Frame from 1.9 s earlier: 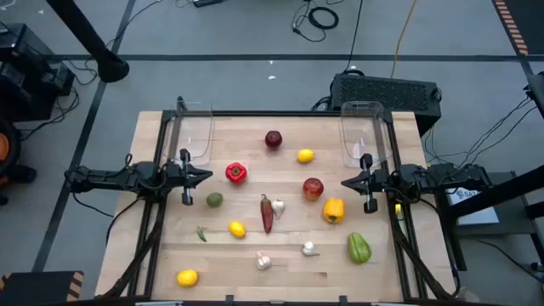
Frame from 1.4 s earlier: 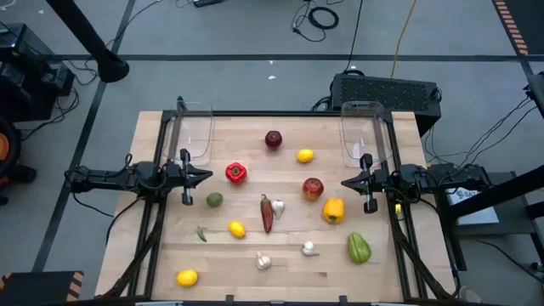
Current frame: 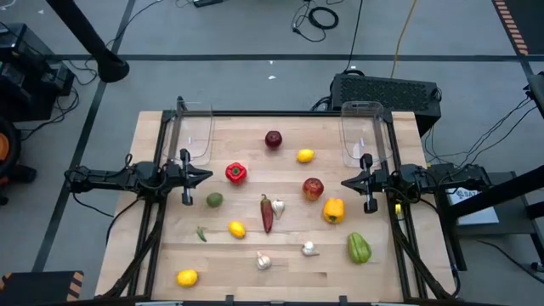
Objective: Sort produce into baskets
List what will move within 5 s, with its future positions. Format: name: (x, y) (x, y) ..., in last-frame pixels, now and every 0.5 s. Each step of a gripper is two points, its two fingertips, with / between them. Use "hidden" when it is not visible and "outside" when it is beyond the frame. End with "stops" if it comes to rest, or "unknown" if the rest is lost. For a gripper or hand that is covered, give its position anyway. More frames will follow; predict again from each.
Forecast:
robot's left gripper: (213, 174)/(213, 175) (213, 174)/(213, 175) (213, 174)/(213, 175) (213, 174)/(213, 175) (213, 174)/(213, 175) (213, 174)/(213, 175) (213, 174)/(213, 175) (213, 174)/(213, 175) (197, 149)/(197, 150) (196, 127)/(196, 127) (223, 137)/(223, 138)

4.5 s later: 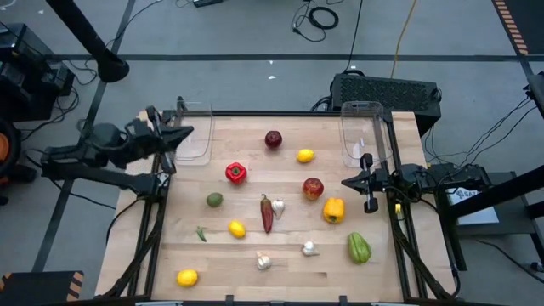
robot's left gripper: (196, 127)/(196, 127) (223, 137)/(223, 138) (244, 158)/(244, 158) (247, 155)/(247, 155) (245, 153)/(246, 155) (246, 158)/(248, 163) (240, 157)/(245, 165) (239, 161)/(246, 166) (234, 159)/(244, 167) (233, 161)/(245, 170) (234, 165)/(244, 172)
robot's right gripper: (341, 182)/(341, 182) (341, 183)/(341, 183) (344, 173)/(344, 173) (348, 157)/(348, 157) (319, 172)/(319, 172) stops

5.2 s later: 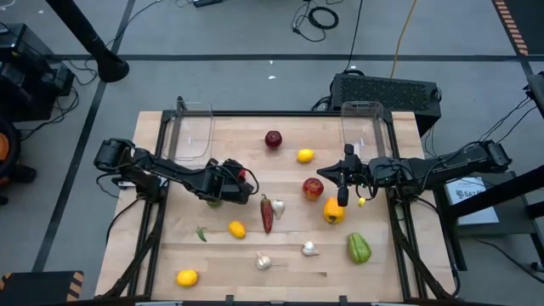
red bell pepper: (235, 173) (230, 159) (225, 145) (219, 133) (213, 126) (206, 120) (202, 117) (201, 119) stops
robot's left gripper: (236, 167)/(243, 172) (238, 169)/(239, 170) (236, 154)/(237, 156) (214, 118)/(215, 120) (200, 105)/(202, 106) (200, 104)/(201, 105) (205, 114)/(206, 115) (200, 111)/(207, 115) (194, 106)/(203, 111) (214, 126)/(221, 133) (221, 133)/(226, 142)
robot's right gripper: (317, 172)/(317, 172) (317, 172)/(317, 172) (317, 172)/(317, 172) (317, 169)/(317, 169) (316, 169)/(316, 169) (316, 172)/(316, 172) (314, 174)/(314, 174) (313, 174)/(313, 174) (313, 167)/(313, 167) (313, 152)/(313, 152) (312, 181)/(313, 176)

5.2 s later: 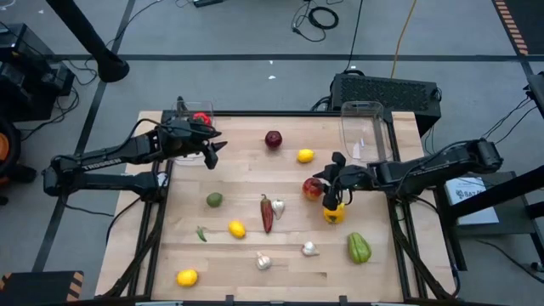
red apple: (313, 189) (313, 189) (313, 189) (311, 187) (310, 176) (310, 165) (322, 146) (352, 115) (359, 115) (366, 117) (366, 120)
robot's right gripper: (311, 184)/(312, 177) (312, 184)/(314, 177) (314, 184)/(316, 178) (315, 181)/(315, 181) (311, 179)/(311, 179) (303, 170)/(303, 170) (328, 137)/(329, 137) (356, 113)/(356, 112) (362, 112)/(362, 112) (370, 112)/(370, 112) (370, 113)/(372, 113)

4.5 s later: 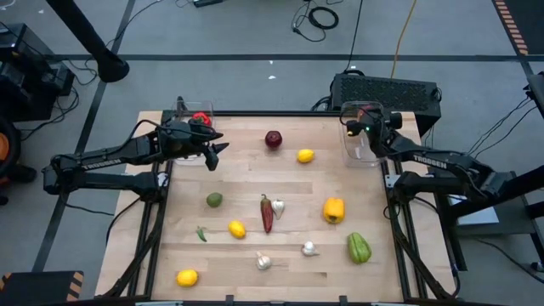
red apple: (366, 117) (366, 120) (366, 124) (366, 127) stops
robot's left gripper: (223, 135)/(229, 144) (223, 135)/(229, 144) (223, 135)/(229, 144) (224, 131)/(230, 140) (244, 139)/(249, 149) (237, 174)/(240, 184) (212, 197)/(215, 208) (210, 203)/(213, 214) stops
robot's right gripper: (370, 112)/(370, 112) (370, 113)/(372, 113) (370, 113)/(373, 113) (343, 120)/(349, 117) (323, 162)/(326, 155) (320, 173)/(322, 167) (303, 176)/(305, 167) (302, 162)/(303, 148) (305, 163)/(306, 150) (311, 165)/(313, 155) (343, 119)/(352, 109)

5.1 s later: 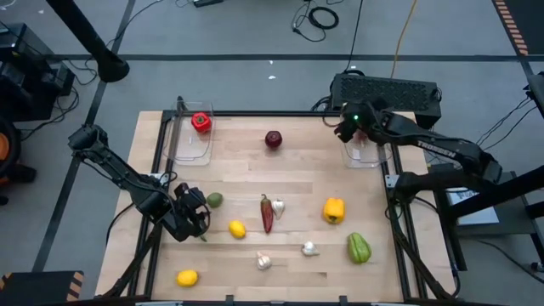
green lime: (214, 200) (214, 200) (214, 200) (214, 200) (215, 200) (219, 200) (230, 202) (238, 212) (241, 218) stops
robot's left gripper: (207, 203)/(211, 213) (207, 201)/(212, 211) (206, 202)/(211, 213) (206, 194)/(215, 211) (208, 192)/(215, 209) (213, 195)/(217, 205) (228, 196)/(232, 208) (237, 205)/(238, 219) (242, 211)/(241, 226) stops
robot's right gripper: (346, 114)/(356, 106) (352, 112)/(364, 106) (339, 121)/(354, 113) (328, 165)/(332, 150) (320, 179)/(321, 161) (299, 184)/(302, 164) (279, 204)/(278, 182) (263, 220)/(262, 205) (247, 225)/(243, 218) (245, 221)/(242, 215) (244, 220)/(242, 215)

